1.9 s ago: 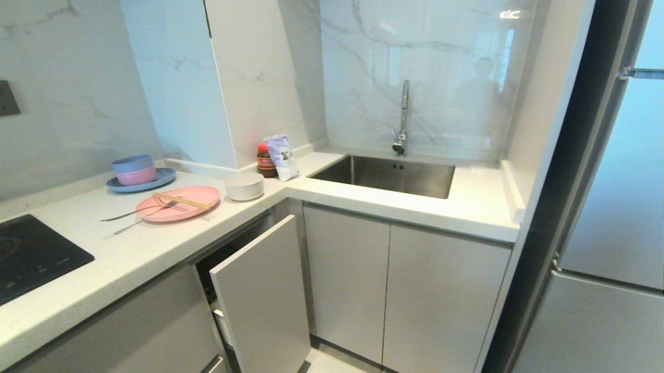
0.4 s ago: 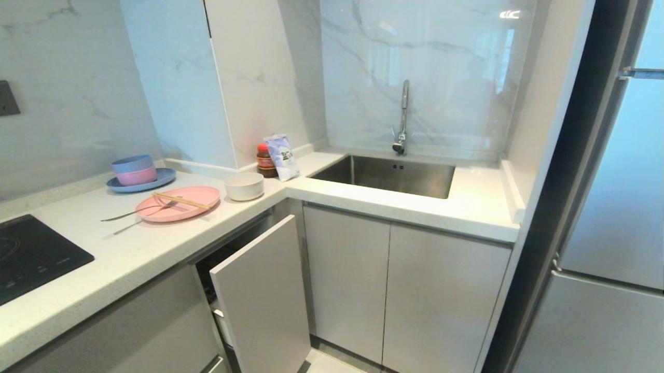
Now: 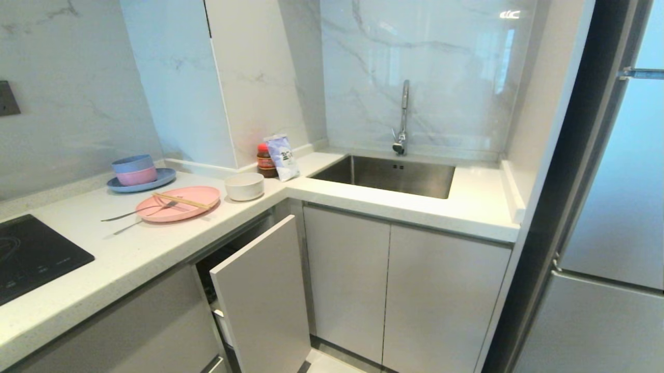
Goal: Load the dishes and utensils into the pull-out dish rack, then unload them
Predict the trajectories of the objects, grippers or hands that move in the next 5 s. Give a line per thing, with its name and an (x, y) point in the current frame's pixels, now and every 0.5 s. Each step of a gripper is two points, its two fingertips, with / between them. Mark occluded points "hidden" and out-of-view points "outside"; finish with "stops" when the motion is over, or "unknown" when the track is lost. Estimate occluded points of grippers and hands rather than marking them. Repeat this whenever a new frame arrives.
pull-out dish rack drawer: (247, 294) (247, 294) (247, 294) (247, 294) (247, 294) (247, 294) (247, 294) (247, 294) (249, 295) (256, 298) (263, 302)
robot's left gripper: outside outside outside (162, 138)/(163, 138) (218, 208)/(219, 208) (232, 234)/(233, 234) (237, 243)/(237, 243) (238, 246)/(238, 246) (240, 250)/(240, 250) (248, 252)/(249, 252) (258, 257)/(259, 258)

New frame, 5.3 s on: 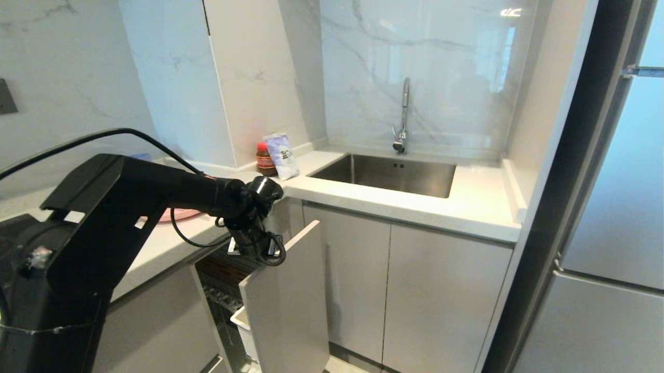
pull-out dish rack drawer: (267, 304) (277, 308) (287, 312) (296, 316) (303, 319) (309, 321) stops
robot's left gripper: (267, 261)/(268, 261) (282, 268)/(283, 268) (304, 278)/(305, 278) (320, 288)/(320, 288) (337, 298)/(338, 298) (342, 303)/(343, 303) (333, 294)/(334, 294) (293, 244)/(294, 244) (218, 160)/(218, 160) (20, 110)/(21, 110) outside

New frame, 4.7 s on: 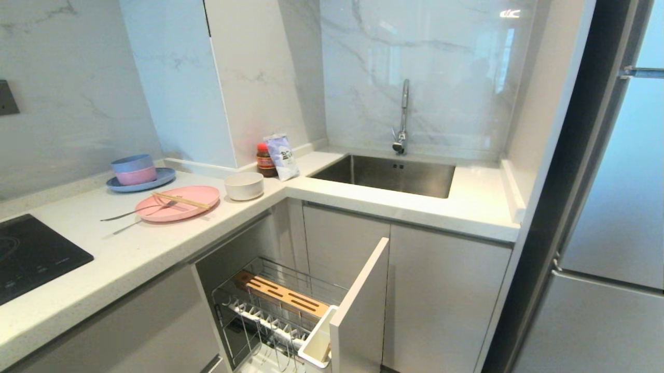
pull-out dish rack drawer: (309, 321) (309, 321) (309, 321) (309, 321) (309, 321) (309, 321) (308, 315) (305, 306) (303, 298) (301, 290) (296, 281)
wooden chopstick: (182, 200) (182, 200) (182, 200) (182, 200) (182, 200) (181, 199) (171, 191) (153, 179) (128, 165) (96, 151) (55, 136)
wooden chopstick: (179, 201) (179, 201) (179, 201) (179, 201) (179, 201) (179, 200) (169, 192) (151, 181) (126, 167) (94, 154) (53, 140)

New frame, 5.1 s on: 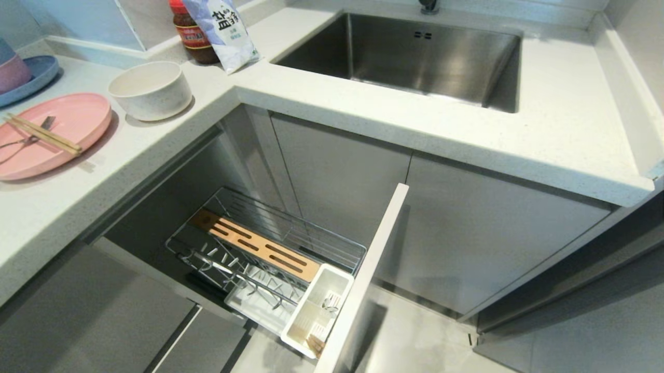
wooden chopstick: (44, 132) (26, 128) stops
wooden chopstick: (40, 136) (23, 133) stops
robot's left gripper: outside outside outside outside outside outside outside outside/(26, 113) outside/(60, 115) outside/(73, 118) (18, 145)/(65, 125)

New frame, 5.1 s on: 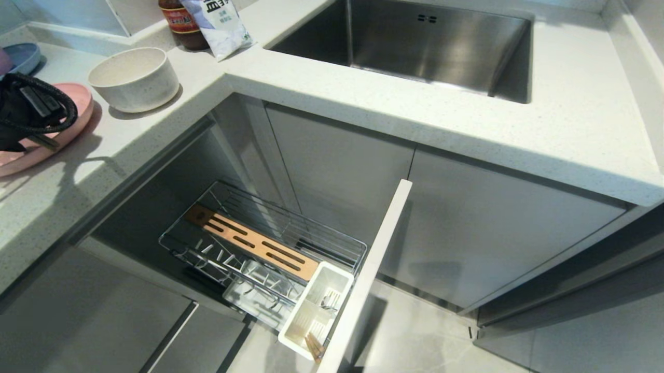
wooden chopstick: (24, 128) (27, 131) hidden hidden (95, 172) (122, 284) (176, 359) (217, 368) (252, 362) (268, 355) (277, 348)
wooden chopstick: (21, 133) (24, 134) hidden hidden (91, 178) (119, 287) (173, 359) (215, 370) (251, 365) (268, 358) (278, 351)
robot's left gripper: (23, 143)/(60, 127) (33, 135)/(43, 131) outside outside/(1, 12) (66, 148)/(70, 135) (64, 356)/(72, 349) outside outside outside (274, 366)/(282, 365) (292, 352)/(299, 350)

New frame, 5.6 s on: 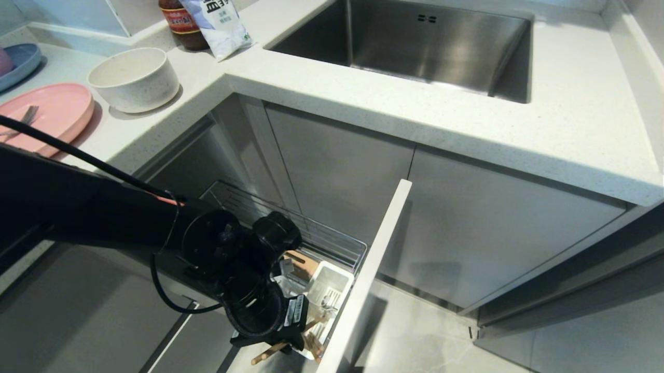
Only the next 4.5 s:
wooden chopstick: (289, 342) (290, 338) (303, 342) stops
robot's left gripper: (295, 349)/(302, 348) (290, 346)/(297, 345) (272, 347)/(309, 340) (256, 325)/(304, 314) (225, 235)/(249, 235) (109, 118)/(110, 117) outside outside stops

